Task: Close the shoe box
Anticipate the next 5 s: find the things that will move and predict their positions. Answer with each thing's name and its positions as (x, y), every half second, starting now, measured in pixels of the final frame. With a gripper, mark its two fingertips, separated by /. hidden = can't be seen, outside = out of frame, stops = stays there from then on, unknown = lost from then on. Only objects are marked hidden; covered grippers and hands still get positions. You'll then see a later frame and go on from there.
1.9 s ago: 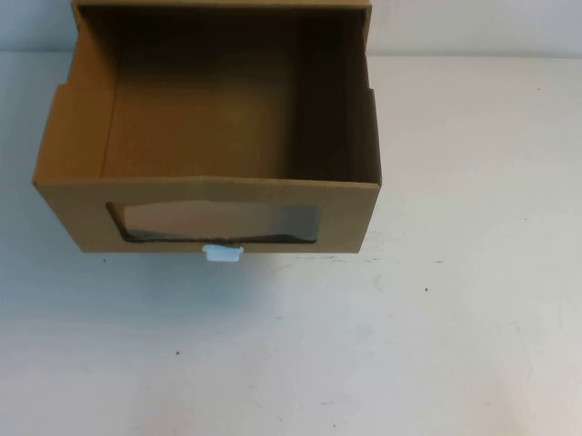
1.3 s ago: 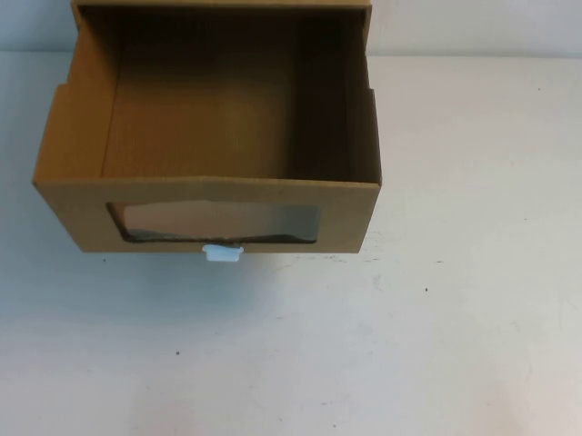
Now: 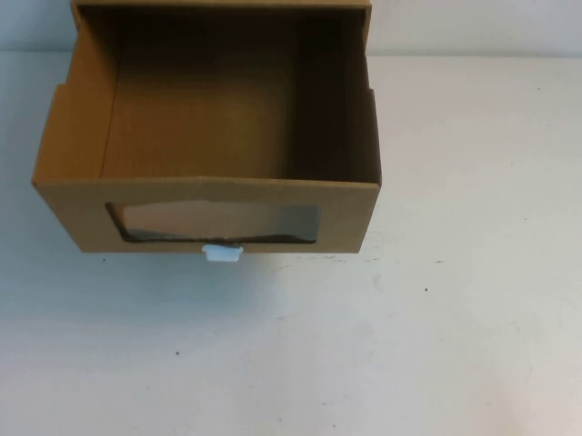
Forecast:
black robot gripper: outside outside outside outside outside outside (497, 271)/(538, 285) (344, 257)/(362, 287) (209, 222)/(198, 259) (211, 191)/(194, 221) (217, 191)/(201, 214)

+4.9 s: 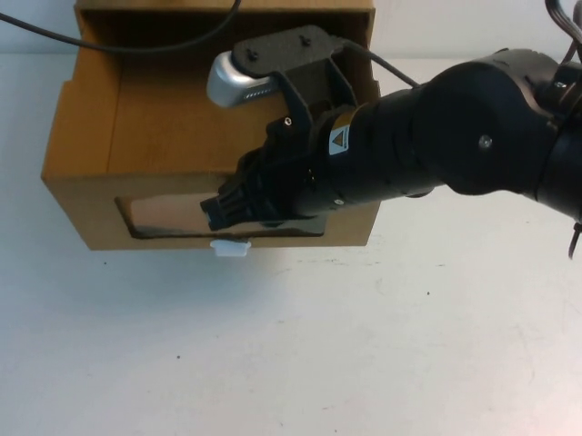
brown cardboard shoe box drawer: (218, 129) (218, 129) (217, 120) (220, 107) (221, 93) (224, 81) (225, 79) (225, 79) (226, 72) (226, 66) (224, 62)
black robot gripper: (224, 191)/(207, 214) (189, 191)/(176, 213) (164, 164)/(149, 184) (178, 128)/(163, 145) (195, 83)/(181, 96) (208, 52)/(195, 61) (240, 31)/(229, 41) (258, 27)/(248, 38) (257, 21)/(248, 31) (260, 13)/(252, 24) (336, 8)/(335, 27)

